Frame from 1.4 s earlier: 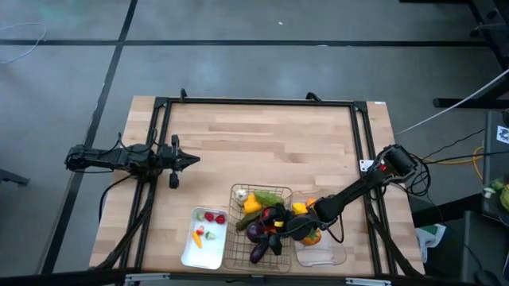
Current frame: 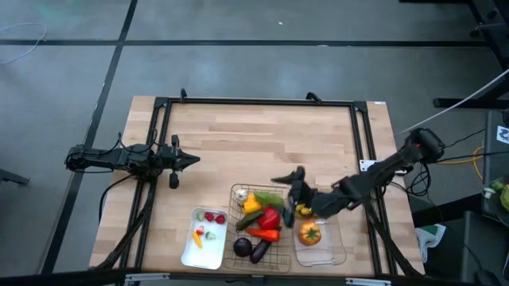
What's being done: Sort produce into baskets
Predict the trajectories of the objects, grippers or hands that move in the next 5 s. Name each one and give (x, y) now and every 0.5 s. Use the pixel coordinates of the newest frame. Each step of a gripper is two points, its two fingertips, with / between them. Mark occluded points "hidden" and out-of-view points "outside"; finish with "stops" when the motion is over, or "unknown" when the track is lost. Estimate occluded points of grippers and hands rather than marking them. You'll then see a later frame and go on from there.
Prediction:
robot's right gripper: (264, 201)/(271, 179) (287, 165)/(289, 156) (304, 151)/(304, 150) (314, 152)/(314, 151) (328, 155)/(328, 154) (323, 163)/(323, 162) (322, 158)/(322, 158) stops

